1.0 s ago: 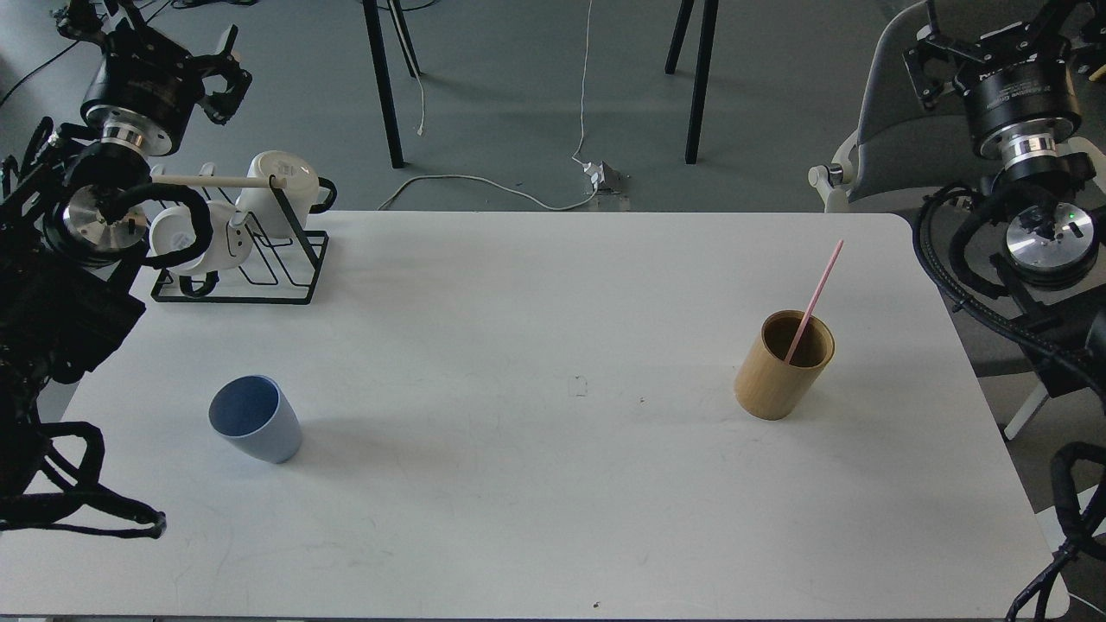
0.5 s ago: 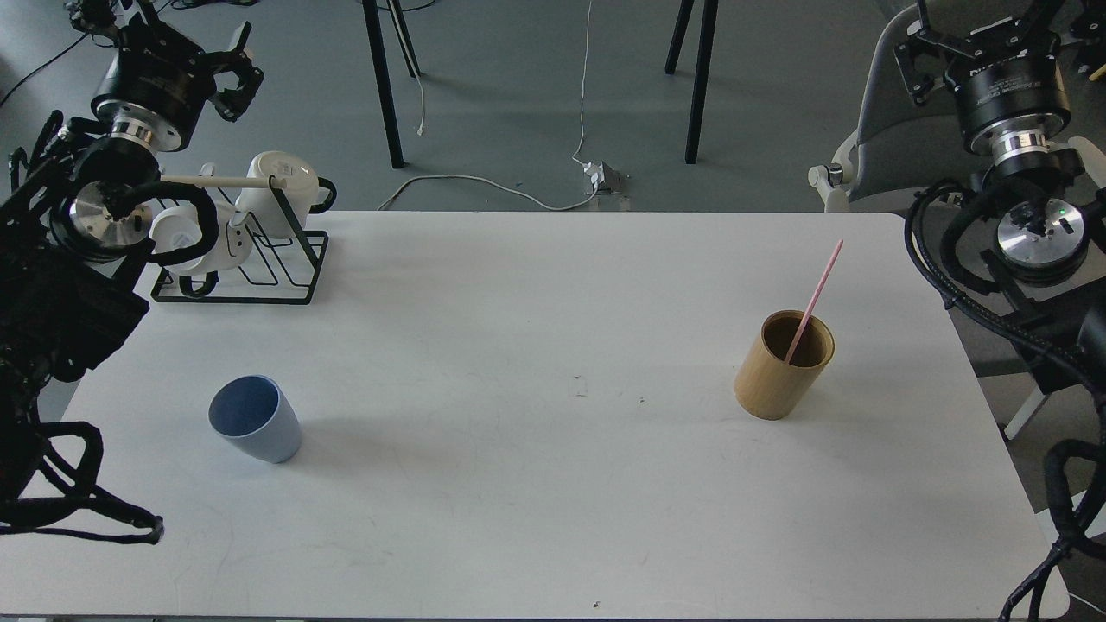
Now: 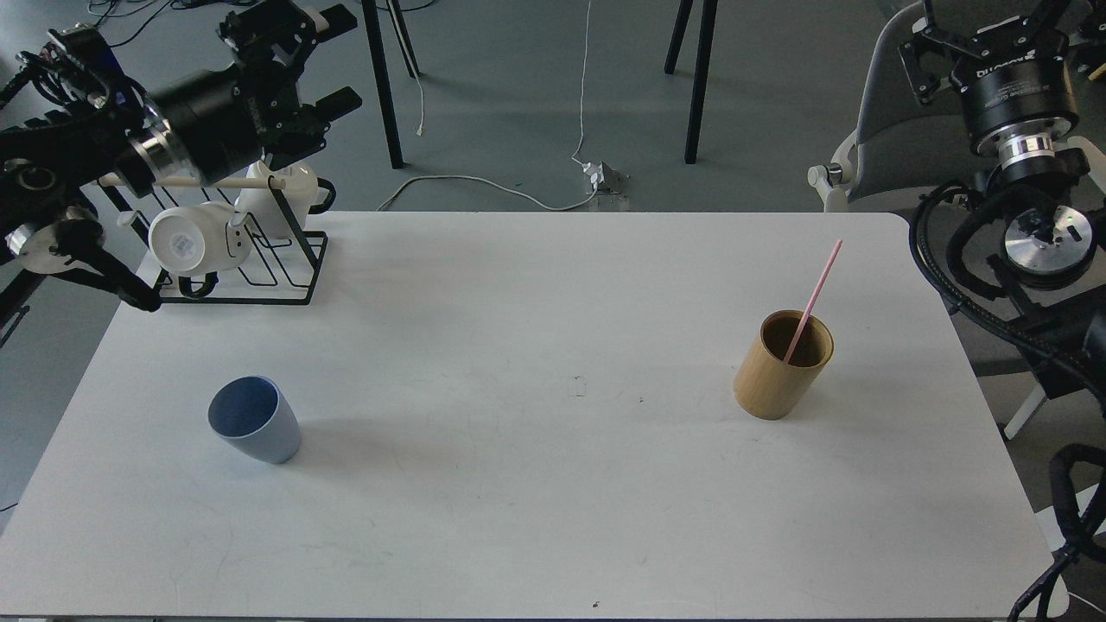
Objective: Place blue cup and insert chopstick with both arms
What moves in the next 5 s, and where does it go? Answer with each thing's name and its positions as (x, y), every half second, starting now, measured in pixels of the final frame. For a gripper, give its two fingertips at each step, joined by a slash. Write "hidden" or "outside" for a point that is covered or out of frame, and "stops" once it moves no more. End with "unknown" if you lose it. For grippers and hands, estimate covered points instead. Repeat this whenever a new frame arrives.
blue cup: (256, 418) (256, 418) (256, 418) (261, 415) (333, 391) (588, 341) (611, 401) (592, 392) (586, 402) stops
robot's left gripper: (358, 42)/(356, 108) (284, 276)/(241, 264) (236, 392)/(196, 370) (228, 400)/(226, 399) (271, 351)/(271, 351) (547, 283)/(547, 282) (600, 364)/(599, 363) (574, 356)/(571, 352) (573, 369)/(565, 358) (588, 245)/(534, 221) outside/(360, 14)
robot's right gripper: outside outside/(938, 14) outside/(941, 23) outside/(941, 23) outside/(953, 19) outside outside outside outside outside outside/(1017, 9)

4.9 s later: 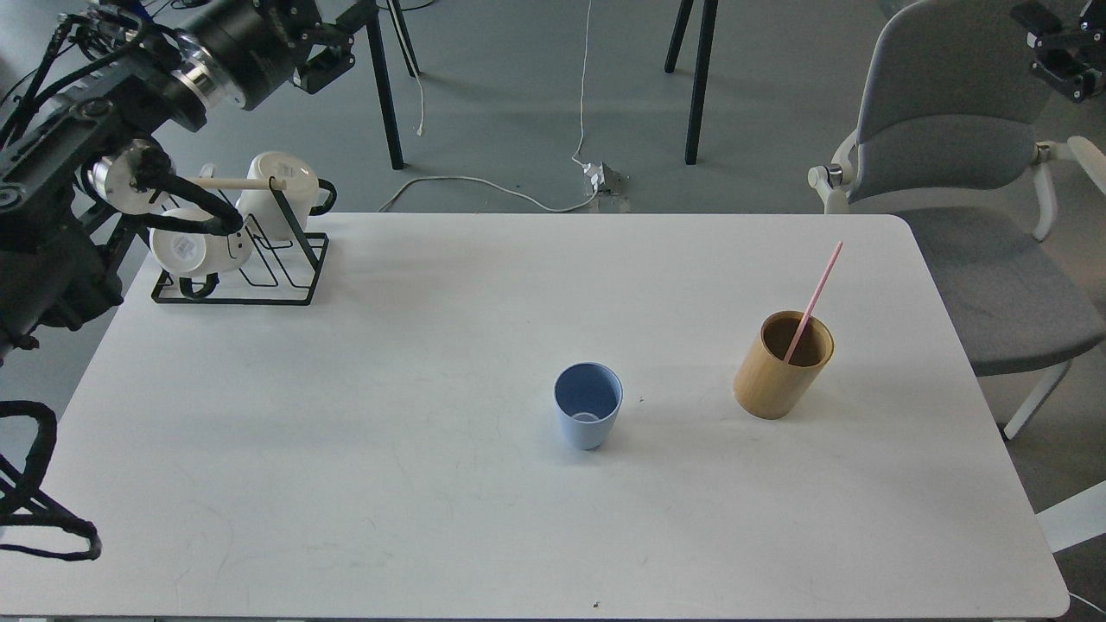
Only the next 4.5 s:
pink chopstick: (807, 318) (807, 318) (807, 318) (812, 295) (837, 175) (782, 122) (674, 238) (594, 333) (589, 352) (589, 352)
robot's left gripper: outside/(409, 37) outside/(251, 31) outside/(249, 39) outside/(243, 41) outside/(227, 36) outside/(227, 36) outside/(222, 33) outside/(218, 30) outside/(219, 30) outside/(229, 27)
robot's right gripper: outside (924, 113)/(962, 149) (811, 274)/(845, 272) (803, 277)/(808, 277) (836, 216)/(836, 216) (727, 67)/(727, 67) (596, 238)/(596, 238) (579, 288)/(585, 287) (569, 289)/(613, 279) outside/(753, 24)

